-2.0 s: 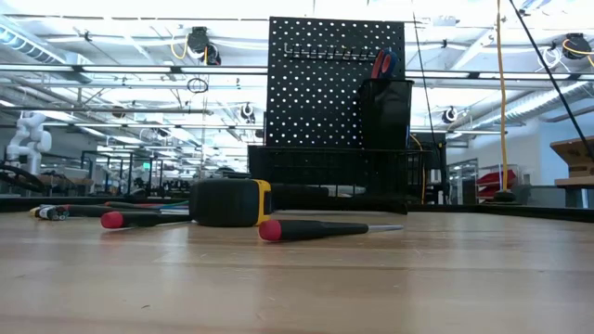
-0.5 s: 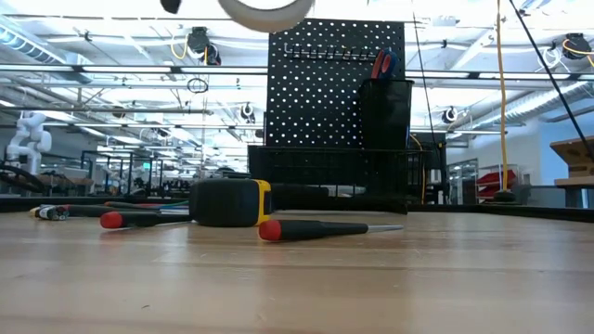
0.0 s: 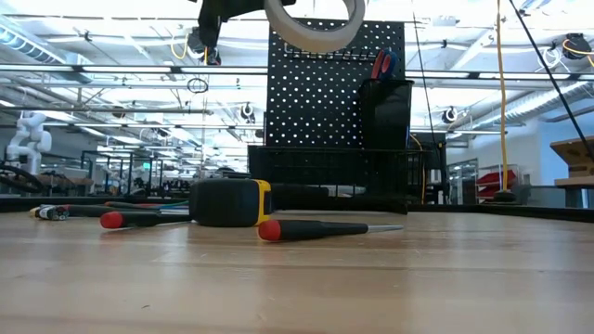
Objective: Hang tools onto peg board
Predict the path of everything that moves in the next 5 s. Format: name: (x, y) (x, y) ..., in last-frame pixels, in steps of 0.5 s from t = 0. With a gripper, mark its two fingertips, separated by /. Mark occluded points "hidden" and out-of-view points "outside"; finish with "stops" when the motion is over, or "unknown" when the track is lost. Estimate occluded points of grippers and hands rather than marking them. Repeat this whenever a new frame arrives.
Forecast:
white masking tape roll: (315, 6) (316, 6) (316, 7) (336, 26) (384, 67) (411, 111) (415, 122) (383, 100) (375, 116) (373, 113) (383, 132)
robot's left gripper: outside outside outside (295, 2)/outside (257, 34)/(264, 20) (254, 29)/(261, 14) (255, 30)/(261, 17) (259, 40)/(267, 29) stops
robot's right gripper: outside (333, 4)/outside (330, 10)/(341, 5) (338, 10)/(341, 8) (390, 33)/(392, 31) (422, 107)/(425, 105) (423, 108)/(425, 105) (376, 81)/(377, 78) (374, 104)/(374, 101) (371, 100)/(371, 97) (378, 119)/(378, 116)

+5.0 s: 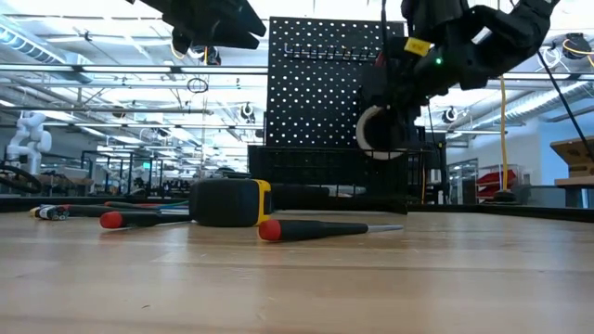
white masking tape roll: (383, 132) (393, 151) (397, 156) (397, 148) (399, 170) stops
robot's left gripper: (258, 44)/(265, 33) (258, 44)/(265, 33) (258, 45)/(265, 34) (256, 48)/(263, 37) (254, 52)/(261, 41) (255, 52)/(261, 41) (257, 49)/(261, 35) (256, 44)/(259, 29) (257, 43)/(260, 27) (257, 49)/(258, 35) (262, 35)/(256, 19)
robot's right gripper: (378, 119)/(378, 116) (387, 138)/(387, 126) (394, 145)/(394, 125) (393, 142)/(390, 120) (400, 150)/(397, 128) (392, 147)/(395, 124) outside/(428, 46) outside outside (453, 11)/(465, 29) outside/(426, 2)

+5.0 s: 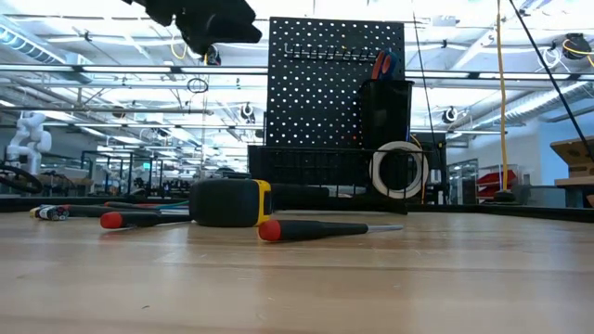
yellow and black tape measure: (230, 203) (230, 203) (230, 203) (230, 203) (234, 203) (244, 200) (242, 203) (243, 203) (245, 203) (248, 202) (254, 199)
robot's left gripper: (262, 35)/(256, 19) (233, 94)/(227, 80) (207, 125)/(202, 120) (189, 162)/(185, 163) (184, 192)/(182, 200) (215, 189)/(213, 197) (210, 187)/(208, 196) (204, 176)/(198, 181) (196, 184)/(192, 189) (201, 204)/(197, 210) (212, 192)/(207, 197)
robot's right gripper: outside/(426, 2) (385, 20)/(383, 34) (356, 65)/(361, 71) (289, 184)/(297, 171) (286, 212)/(291, 207) (285, 205)/(285, 205) (302, 133)/(302, 133) (273, 173)/(273, 173) (244, 231)/(244, 231) (239, 226)/(239, 226) (239, 209)/(239, 209)

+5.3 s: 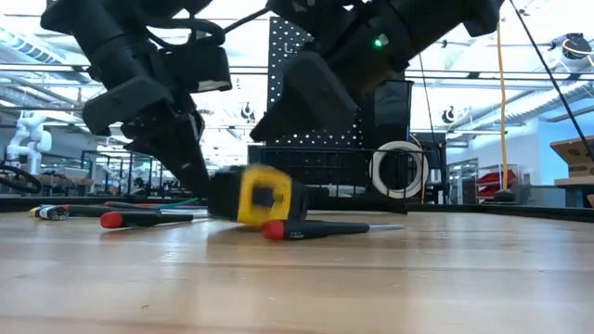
yellow and black tape measure: (258, 197) (259, 200) (260, 203) (260, 203) (261, 202) (266, 193) (276, 186) (275, 186) (264, 191) (259, 199) (256, 204)
robot's left gripper: (213, 191)/(208, 195) (208, 193)/(203, 198) (210, 192)/(205, 197) (210, 193)/(205, 198) (209, 193)/(204, 198) (209, 193)/(203, 198) (214, 170)/(209, 172) (250, 105)/(245, 109) (244, 110)/(238, 117) (235, 133)/(225, 141) (234, 133)/(225, 141)
robot's right gripper: (254, 151)/(254, 151) (265, 146)/(265, 146) (267, 163)/(267, 163) (262, 159)/(262, 159) (263, 174)/(263, 174) (271, 182)/(271, 182) (285, 195)/(285, 195) (293, 205)/(293, 205) (309, 229)/(309, 229) (298, 173)/(298, 173) (261, 150)/(261, 150)

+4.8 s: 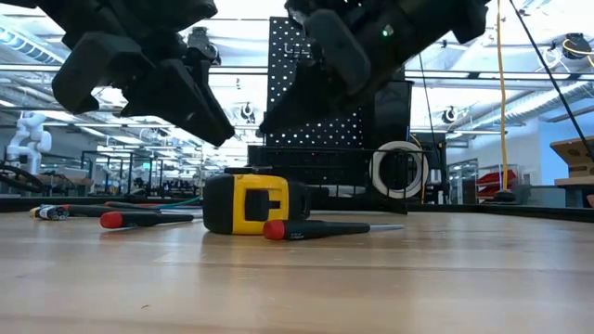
yellow and black tape measure: (256, 204) (256, 204) (256, 204) (265, 198) (271, 191) (255, 186) (221, 193) (201, 202) stops
small red-capped black screwdriver: (156, 219) (156, 219) (156, 219) (156, 219) (156, 219) (156, 219) (145, 218) (127, 217) (121, 216) (114, 215) (121, 216)
robot's left gripper: (235, 133)/(225, 141) (232, 136)/(222, 144) (232, 136)/(222, 144) (231, 125)/(221, 132) (233, 121)/(222, 128) (236, 129)/(227, 136) (234, 135)/(227, 144) (223, 98)/(216, 103) (182, 132)/(174, 137) stops
robot's right gripper: (262, 142)/(262, 142) (259, 164)/(259, 164) (259, 180)/(259, 180) (269, 189)/(269, 189) (276, 207)/(276, 207) (289, 220)/(289, 220) (294, 225)/(294, 225) (279, 207)/(279, 207) (226, 126)/(226, 126) (225, 146)/(225, 146) (205, 153)/(205, 153)

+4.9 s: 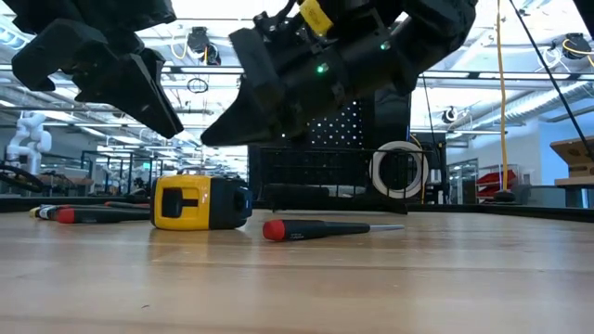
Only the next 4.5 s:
yellow and black tape measure: (201, 202) (205, 200) (217, 193) (222, 189) (225, 188) (228, 188) (228, 188) (230, 188) (236, 188) (240, 187)
small red-capped black screwdriver: (119, 216) (136, 218) (156, 219) (170, 220) (167, 219) (163, 219) (169, 220) stops
robot's left gripper: (184, 130)/(176, 135) (183, 131)/(175, 136) (182, 131)/(174, 136) (181, 132)/(172, 136) (194, 120)/(185, 124) (191, 123)/(182, 129) (198, 129)/(199, 136) (200, 169)/(203, 176) (207, 181)/(207, 186) (203, 189)/(200, 192)
robot's right gripper: (205, 150)/(205, 150) (212, 166)/(212, 166) (234, 193)/(234, 193) (261, 222)/(261, 222) (264, 223)/(264, 223) (287, 217)/(287, 217) (261, 174)/(261, 174) (227, 198)/(227, 198) (262, 228)/(262, 228) (304, 206)/(304, 206)

